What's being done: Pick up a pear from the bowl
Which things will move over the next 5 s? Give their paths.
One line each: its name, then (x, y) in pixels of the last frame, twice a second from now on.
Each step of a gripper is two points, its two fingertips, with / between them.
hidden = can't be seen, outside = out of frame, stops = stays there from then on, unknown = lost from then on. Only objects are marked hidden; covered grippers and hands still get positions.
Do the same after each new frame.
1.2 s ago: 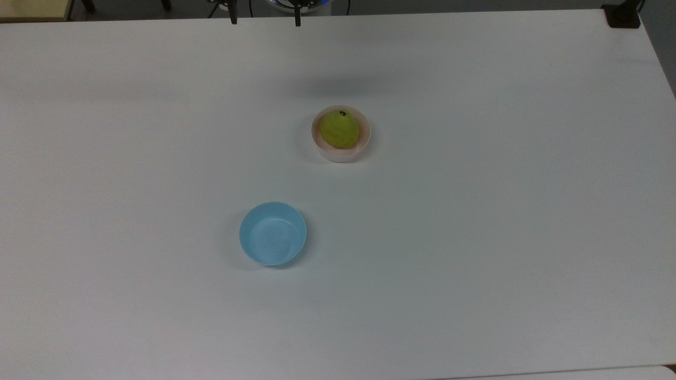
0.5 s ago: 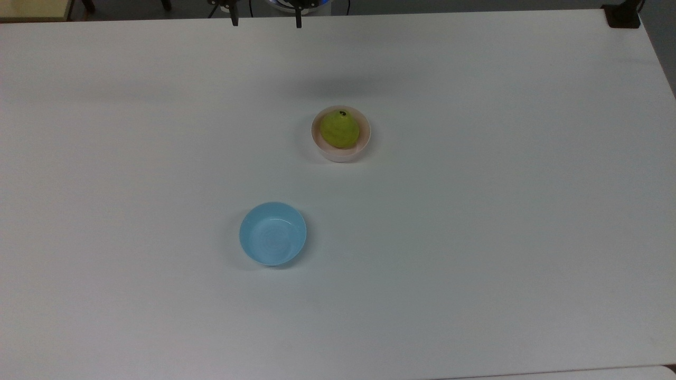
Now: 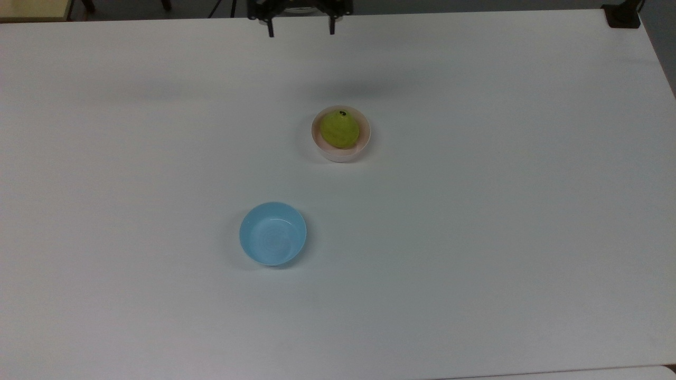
green pear: (340, 129) (340, 129) (340, 129) (340, 129) (340, 129) (342, 128) (338, 114) (309, 101) (263, 115) (232, 145) (231, 151)
gripper: (275, 34)/(329, 31) (315, 74)/(362, 62) (321, 110)/(363, 93) (324, 122)/(355, 109) (327, 131)/(357, 118) (332, 131)/(357, 120) (331, 119)/(357, 108) (300, 97)/(330, 88) (240, 108)/(271, 104) (219, 142)/(249, 139) (213, 147)/(251, 144)

